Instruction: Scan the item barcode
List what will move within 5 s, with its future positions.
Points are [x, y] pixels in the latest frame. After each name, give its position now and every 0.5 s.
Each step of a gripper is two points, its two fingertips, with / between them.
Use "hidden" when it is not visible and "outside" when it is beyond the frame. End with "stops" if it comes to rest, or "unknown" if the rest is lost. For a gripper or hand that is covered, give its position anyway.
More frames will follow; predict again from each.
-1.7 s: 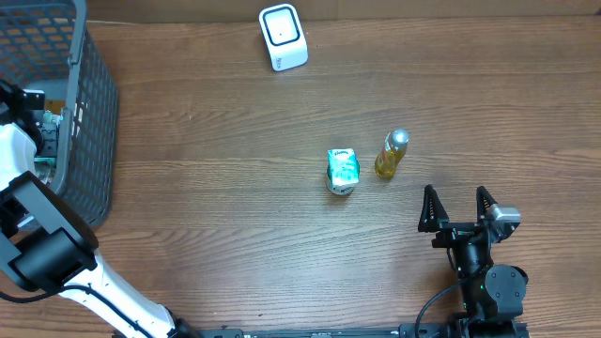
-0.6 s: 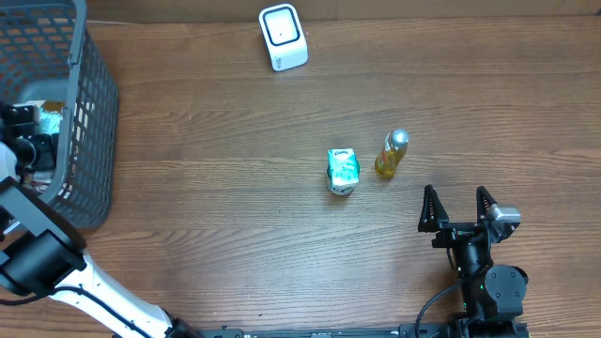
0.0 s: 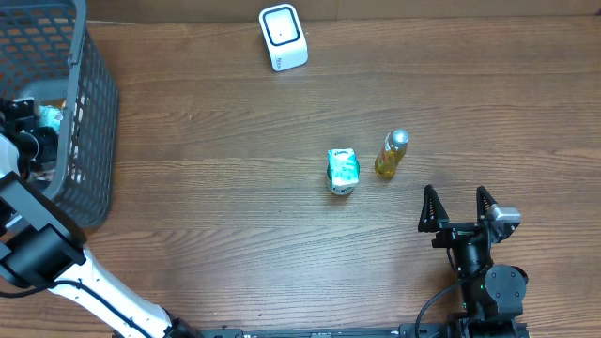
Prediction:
brown snack pouch: [42, 141] [40, 113] [26, 73] [34, 53] [146, 64] [230, 86] [260, 122] [254, 163] [250, 177] stops
flat teal packet: [47, 120] [37, 93] hidden hidden [126, 23] [235, 55] [270, 96] [261, 144] [260, 165] [280, 172] [288, 175]
robot's left gripper: [46, 151]/[61, 147] [47, 139]/[56, 136] [11, 74]/[22, 70] outside [130, 71]/[142, 69] [217, 88]/[227, 89] [250, 117]/[259, 119] [245, 155]/[253, 157] [234, 175]/[251, 181] [230, 156]/[271, 171] [248, 142]/[288, 150]

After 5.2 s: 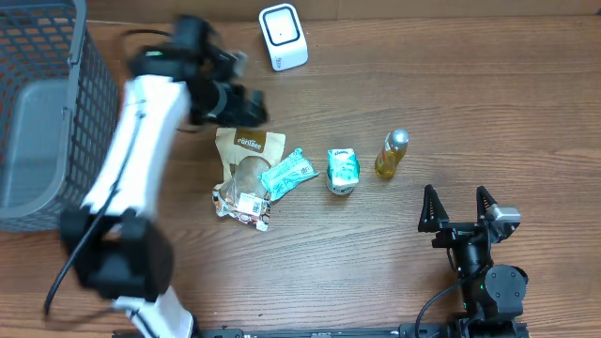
robot's left gripper: [226, 118]/[267, 119] [109, 97]/[165, 89] [90, 103]/[147, 91] stops
robot's right gripper: [431, 188]/[476, 189] [431, 188]/[476, 189] [431, 188]/[476, 189] [431, 188]/[476, 189] [431, 188]/[476, 189] [431, 188]/[476, 189] [431, 188]/[476, 189] [425, 190]/[469, 188] [438, 188]/[486, 187] [436, 138]/[487, 145] [364, 159]/[388, 161]

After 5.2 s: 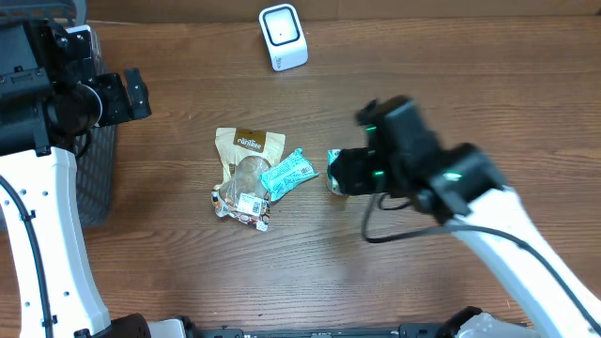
small teal tissue pack: [343, 166] hidden hidden hidden hidden [294, 182] [286, 211] [285, 218] stops
robot's right gripper: [334, 171]/[362, 170] [319, 177]/[346, 170] [325, 177]/[345, 171] [335, 173]/[338, 172] [320, 155]/[320, 155] [297, 185]/[297, 185] [287, 212]/[287, 212] [287, 219]/[287, 219] [291, 220]/[293, 220] [286, 219]/[299, 222] [289, 201]/[314, 205]

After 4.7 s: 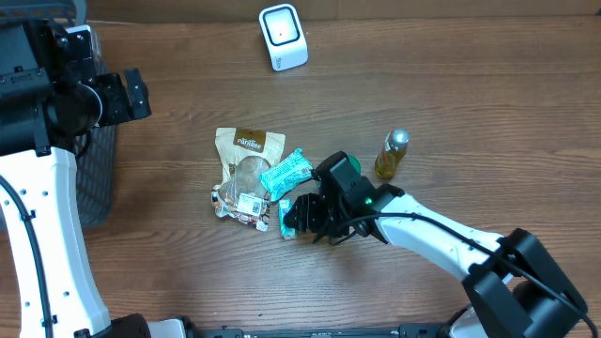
robot's right gripper: [289, 222]/[308, 227] [285, 206]/[313, 207] [278, 216]/[310, 211] [274, 218]/[301, 214] [283, 218]/[290, 217] [275, 219]/[296, 215] [266, 177]/[296, 174] [331, 124]/[377, 139] [337, 146]/[378, 168] [329, 160]/[368, 184] [327, 164]/[365, 186]

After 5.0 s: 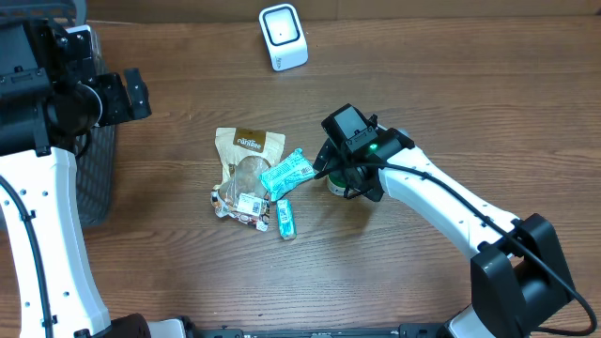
green-lidded jar: [343, 176] [343, 176] [343, 176] [343, 176] [343, 176] [343, 176] [342, 175] [340, 179] [337, 191] [333, 203] [332, 207]
robot's right gripper: [327, 164]/[365, 186] [332, 165]/[362, 183] [334, 162]/[364, 180] [334, 159]/[364, 177] [330, 168]/[361, 185] [331, 171]/[359, 183] [329, 164]/[358, 177] [332, 164]/[359, 175] [329, 173]/[356, 181] [320, 207]/[351, 204] [313, 191]/[359, 190]

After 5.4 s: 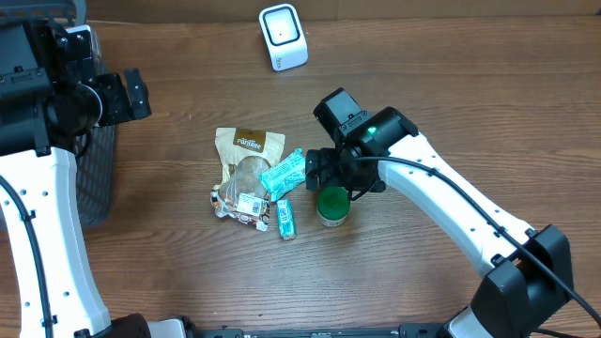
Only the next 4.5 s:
robot's right gripper: [313, 182]/[357, 186] [316, 202]/[358, 204] [320, 210]/[357, 212] [325, 216]/[356, 217] [326, 208]/[354, 207] [327, 213]/[355, 212] [325, 204]/[350, 201] [325, 202]/[356, 198] stops

